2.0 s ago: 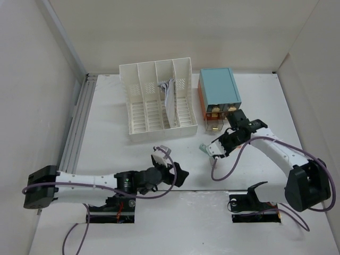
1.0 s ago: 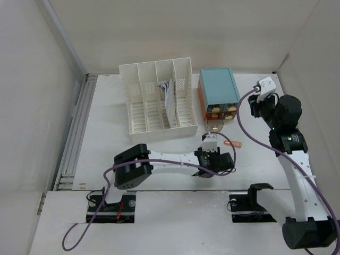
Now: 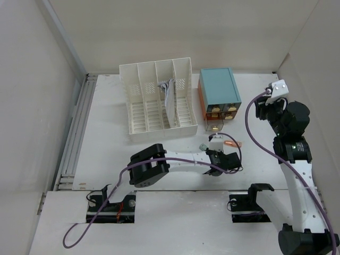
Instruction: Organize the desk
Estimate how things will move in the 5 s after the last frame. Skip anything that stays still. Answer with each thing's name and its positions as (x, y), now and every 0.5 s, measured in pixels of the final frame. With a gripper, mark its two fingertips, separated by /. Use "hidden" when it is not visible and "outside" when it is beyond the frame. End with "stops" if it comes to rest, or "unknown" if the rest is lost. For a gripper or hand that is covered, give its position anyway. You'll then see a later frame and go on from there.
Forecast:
robot's left gripper: (213, 164)/(216, 164) (215, 157)/(219, 157) (211, 117)/(214, 117) (212, 116)/(215, 116) (214, 116)/(217, 116) (211, 114)/(214, 114) (211, 132)/(212, 132) (185, 153)/(195, 158) (192, 161)/(202, 169) stops
robot's right gripper: (255, 99)/(264, 96) (261, 97)/(270, 94) (264, 97)/(273, 95) (265, 97)/(274, 96) (266, 98)/(275, 96) (266, 98)/(276, 96) (258, 102)/(258, 102) (226, 128)/(226, 128) (214, 131)/(214, 131) (208, 122)/(208, 122) (209, 117)/(209, 117)

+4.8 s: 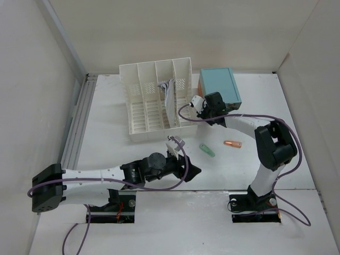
clear drawer with gold handle: hidden hidden hidden (228, 113) (228, 113) (228, 113) (228, 113) (229, 116) (230, 123) (231, 125) (231, 125)
robot's left gripper: (190, 160)/(200, 169) (201, 164)/(202, 165) (202, 152)/(214, 158) (191, 155)/(202, 161) (188, 155)/(199, 160) (187, 155)/(198, 160) (186, 156)/(197, 161) (185, 154)/(196, 159) (184, 154)/(195, 159) (184, 154)/(195, 159) (202, 154)/(203, 155)
robot's right gripper: (209, 118)/(209, 118) (213, 117)/(220, 106) (221, 121)/(236, 114) (223, 120)/(235, 121) (223, 117)/(232, 121) (223, 116)/(231, 120) (225, 116)/(229, 118) (225, 118)/(230, 121) (228, 129)/(234, 131) (230, 130)/(235, 131) (230, 120)/(234, 116)

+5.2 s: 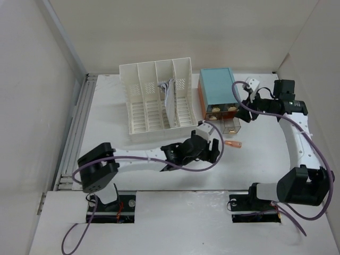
orange highlighter: (233, 144) (233, 144) (233, 144) (233, 144) (232, 144) (231, 142) (229, 135) (227, 119) (229, 116) hidden hidden
robot's left gripper: (207, 146)/(219, 152) (197, 152)/(208, 154) (187, 148)/(198, 144) (197, 145)/(208, 138) (196, 145)/(207, 138) (193, 144)/(204, 137) (188, 148)/(198, 143) (196, 152)/(197, 152) (189, 147)/(203, 154) (181, 149)/(182, 150) (173, 153)/(174, 153)
robot's right gripper: (233, 115)/(238, 108) (243, 137)/(242, 129) (240, 146)/(239, 140) (240, 147)/(238, 140) (238, 146)/(236, 139) (235, 146)/(234, 142) (234, 137)/(233, 132) (231, 123)/(232, 118) (231, 122)/(235, 111) (217, 130)/(222, 116) (201, 142)/(201, 141)

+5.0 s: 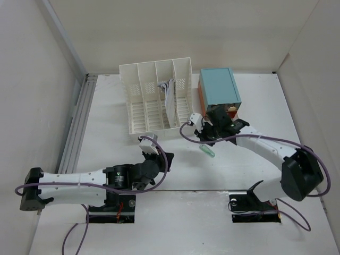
green highlighter: (207, 150) (207, 150) (207, 150) (207, 151) (207, 151) hidden (232, 125) (231, 126) hidden hidden hidden
clear drawer with gold handle: (231, 125) (231, 125) (231, 125) (231, 125) (231, 125) (231, 125) (231, 125) (231, 125) (230, 124) (228, 115) (228, 113)
robot's left gripper: (172, 153)/(173, 153) (165, 155)/(176, 154) stops
robot's right gripper: (201, 141)/(201, 141) (205, 149)/(209, 142) (203, 153)/(207, 145) (203, 152)/(204, 148) (202, 142)/(204, 138) (227, 120)/(230, 116) (228, 122)/(234, 115) (228, 122)/(228, 122) (232, 139)/(232, 139) (234, 120)/(234, 120) (233, 117)/(233, 117)

